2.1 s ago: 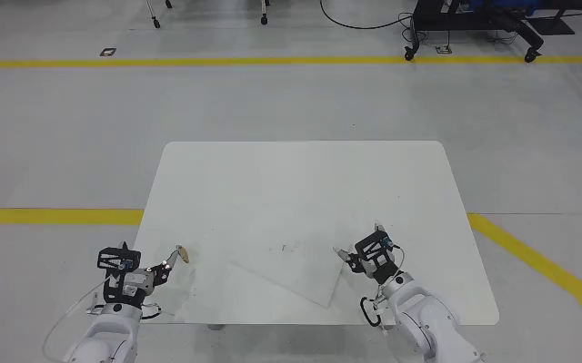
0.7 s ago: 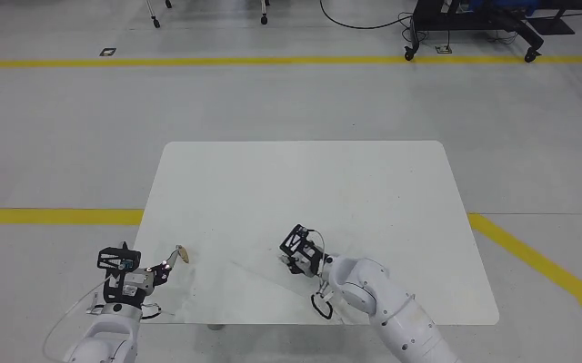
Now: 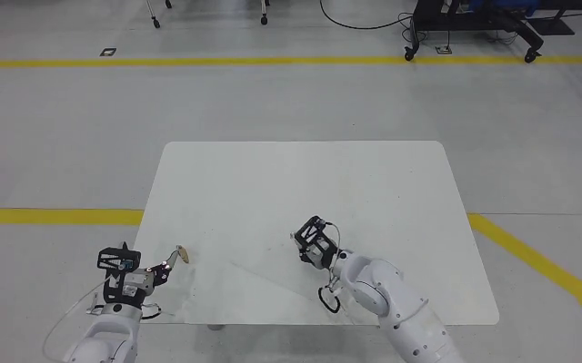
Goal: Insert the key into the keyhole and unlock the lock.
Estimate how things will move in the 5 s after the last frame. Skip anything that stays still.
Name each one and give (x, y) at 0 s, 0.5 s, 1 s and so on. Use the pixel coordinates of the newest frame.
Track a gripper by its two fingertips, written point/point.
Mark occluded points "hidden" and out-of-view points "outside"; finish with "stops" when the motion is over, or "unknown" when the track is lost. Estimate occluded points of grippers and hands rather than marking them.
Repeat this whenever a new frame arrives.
small silver key: (294, 235) (298, 221) (298, 221) (298, 221) (293, 226) (279, 239) (268, 248) (262, 249) (262, 256) (266, 271) (270, 281)
robot's left gripper: (122, 245)/(181, 254) (122, 245)/(181, 254) (138, 250)/(189, 263) (214, 247)/(238, 277) (225, 253)/(230, 279) (250, 245)/(239, 266) (256, 246)/(245, 266) (260, 249)/(256, 258) (260, 254)/(260, 254) (266, 273)/(266, 273) (270, 288)/(270, 288)
robot's right gripper: (293, 237)/(293, 236) (299, 222)/(299, 221) (299, 222)/(300, 221) (299, 222)/(300, 221) (297, 227)/(298, 227) (285, 239)/(285, 239) (271, 246)/(271, 246) (268, 248)/(268, 247) (266, 249)/(266, 249) (285, 273)/(285, 255) (280, 304)/(281, 274)

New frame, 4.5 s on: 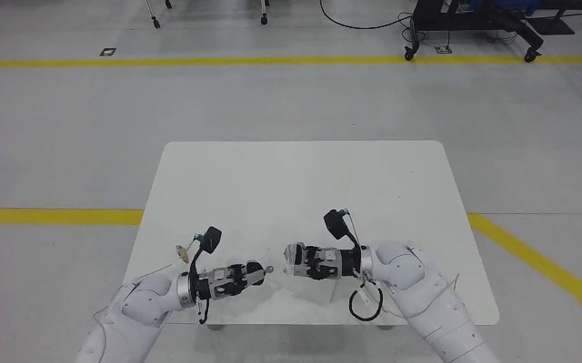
small silver key: (266, 271) (270, 281) (275, 285) (288, 268) (334, 236) (334, 236) (334, 236) (334, 236) (334, 236) (334, 236) (325, 231)
brass padlock: (182, 253) (182, 253) (182, 253) (182, 253) (182, 253) (182, 253) (182, 253) (184, 252) (188, 251) (217, 248) (245, 244)
robot's left gripper: (266, 273)/(266, 273) (270, 288)/(270, 288) (273, 290)/(273, 290) (250, 266)/(253, 292) (193, 254)/(193, 295) (146, 255)/(189, 279) (163, 248)/(205, 252) (184, 253)/(185, 253) (185, 251)/(185, 251) (207, 233)/(207, 233) (241, 248)/(241, 248)
robot's right gripper: (285, 273)/(285, 255) (280, 304)/(281, 274) (273, 295)/(273, 294) (290, 266)/(290, 266) (339, 235)/(339, 235) stops

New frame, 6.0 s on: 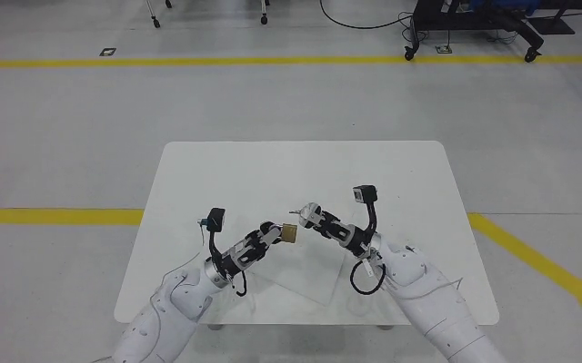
small silver key: (297, 212) (288, 221) (287, 227) (313, 221) (306, 226) (310, 218) (308, 220) (300, 229) (298, 239) (297, 249) (296, 250)
brass padlock: (284, 233) (281, 235) (276, 236) (262, 229) (266, 219) (276, 206) (279, 211) (284, 221) (284, 228) (285, 234) (287, 237)
robot's left gripper: (280, 228)/(280, 228) (279, 226)/(279, 227) (279, 224)/(278, 224) (270, 220)/(270, 220) (273, 207)/(273, 206) (285, 197)/(285, 197) (286, 197)/(285, 197) (293, 214)/(293, 213) (286, 218)/(286, 217) (290, 227)/(290, 226) (294, 232)/(294, 231)
robot's right gripper: (301, 210)/(301, 210) (291, 217)/(291, 217) (293, 223)/(293, 223) (321, 219)/(321, 219) (308, 229)/(308, 229) (318, 217)/(319, 216) (318, 216)/(318, 216) (294, 235)/(294, 234) (298, 243)/(298, 243) (296, 254)/(296, 254) (296, 255)/(296, 255)

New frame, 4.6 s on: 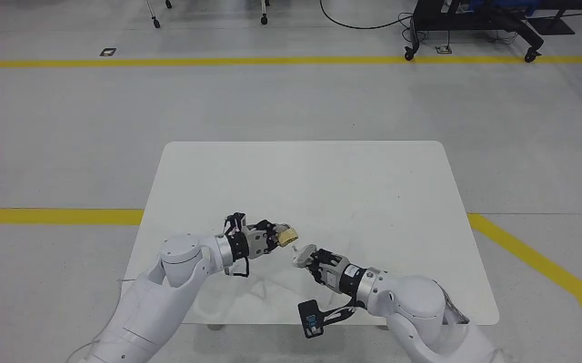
robot's right gripper: (296, 255)/(296, 255) (297, 253)/(297, 253) (299, 251)/(299, 250) (303, 248)/(303, 247) (301, 248)/(301, 248) (300, 246)/(299, 245) (301, 244)/(301, 244) (302, 244)/(302, 244) (301, 244)/(301, 243) (303, 247)/(300, 238) (305, 250)/(300, 234)

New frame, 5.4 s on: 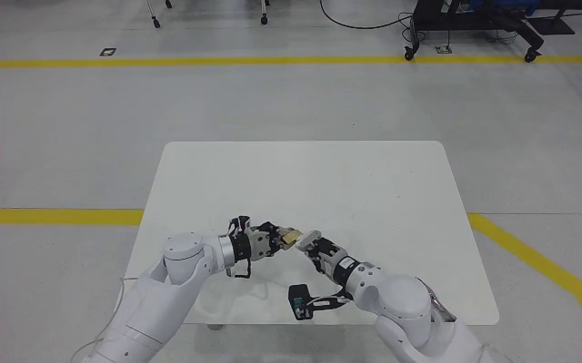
small silver key: (297, 240) (300, 241) (299, 241) (299, 242) (295, 239) (292, 235) (294, 241) (292, 238) (290, 236) (292, 233) (298, 229)
brass padlock: (288, 236) (289, 236) (290, 236) (291, 237) (288, 235) (282, 228) (285, 233) (283, 230) stops
robot's left gripper: (295, 233)/(295, 232) (294, 232)/(294, 232) (295, 233)/(295, 232) (295, 235)/(296, 235) (295, 234)/(295, 233) (286, 224)/(285, 224) (288, 224)/(288, 223) (287, 223)/(287, 222) (285, 220)/(285, 220) (283, 221)/(283, 220) (285, 225)/(285, 225)
robot's right gripper: (306, 251)/(301, 234) (305, 246)/(305, 245) (304, 246)/(304, 246) (302, 246)/(302, 245) (307, 261)/(301, 230) (303, 264)/(308, 213) (298, 250)/(301, 233) (292, 247)/(292, 243) (292, 241)/(292, 241) (295, 236)/(296, 235) (300, 232)/(300, 231)

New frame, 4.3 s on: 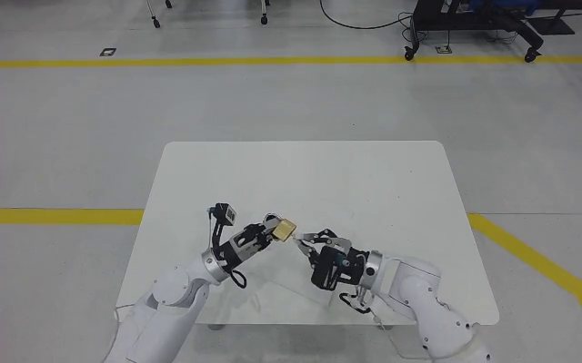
small silver key: (290, 235) (296, 231) (301, 228) (306, 237) (311, 252) hidden hidden (314, 269) stops
brass padlock: (279, 227) (283, 227) (287, 228) (291, 237) (297, 249) (300, 250) (300, 254) (300, 262) stops
robot's left gripper: (282, 219)/(282, 219) (282, 221)/(282, 221) (285, 225)/(285, 225) (292, 238)/(293, 238) (296, 247)/(297, 247) (297, 250)/(297, 250) (290, 250)/(297, 244) (257, 238)/(260, 223) (252, 234)/(252, 218) (194, 198)/(229, 195) (165, 185)/(206, 178)
robot's right gripper: (292, 238)/(292, 237) (299, 233)/(299, 233) (311, 236)/(323, 209) (307, 239)/(307, 238) (300, 266)/(297, 233) (301, 249)/(301, 248) (304, 250)/(304, 249) (301, 259)/(301, 254) (330, 253)/(347, 198) (400, 225)/(440, 182) (437, 211)/(485, 177)

